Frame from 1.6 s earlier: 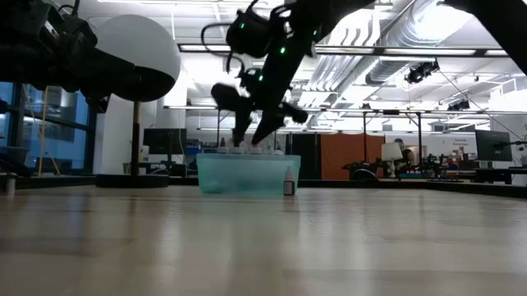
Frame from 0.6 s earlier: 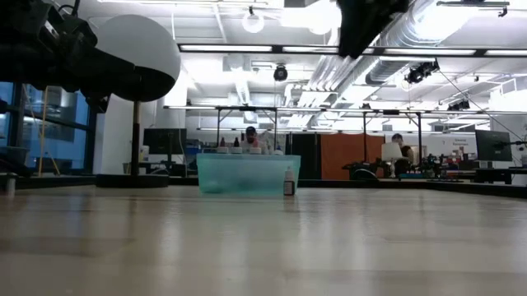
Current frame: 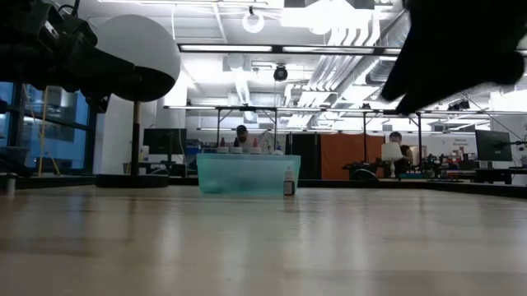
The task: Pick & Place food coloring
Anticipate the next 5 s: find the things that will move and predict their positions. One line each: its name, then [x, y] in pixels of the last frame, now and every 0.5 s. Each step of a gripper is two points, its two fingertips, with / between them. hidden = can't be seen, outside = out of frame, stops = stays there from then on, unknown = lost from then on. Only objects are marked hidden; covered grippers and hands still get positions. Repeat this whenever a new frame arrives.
small food coloring bottle: [289, 182] [289, 182] [289, 182] [289, 182] [289, 182] [289, 182] [289, 182] [289, 182] [287, 182] [280, 170] [271, 135]
robot's right gripper: [385, 95]/[398, 106] [342, 152]/[354, 157] [287, 175]/[303, 176] [272, 187]/[292, 188] [277, 182]/[296, 182] [278, 181]/[297, 181] [278, 178]/[297, 177] [277, 181]/[294, 181] [280, 184]/[288, 184] [271, 179]/[278, 179] [262, 130]/[269, 130]

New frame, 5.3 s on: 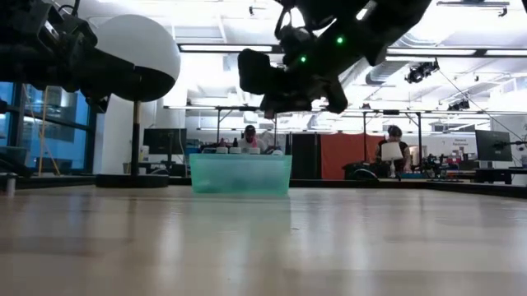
small food coloring bottle: [269, 106] [268, 124] [264, 146] [254, 161] [255, 166] [256, 173] [261, 182] [266, 187] [264, 187] stops
robot's right gripper: [262, 108]/[269, 109] [262, 127]/[268, 129] [259, 148]/[265, 149] [250, 155]/[256, 156] [255, 162]/[263, 164] [252, 161]/[260, 162] [250, 159]/[260, 160] [241, 96]/[248, 99] [285, 48]/[285, 48] [367, 22]/[367, 22] outside

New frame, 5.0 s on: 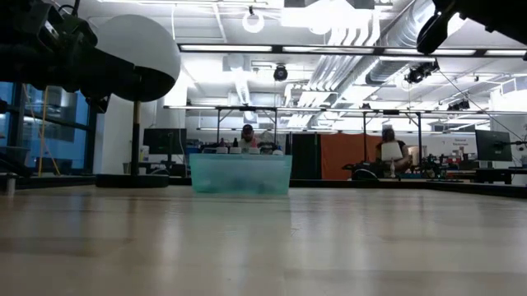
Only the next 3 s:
robot's right gripper: outside outside [404, 56]/[404, 56] [410, 94]/[410, 94] [408, 99]/[408, 99] stops

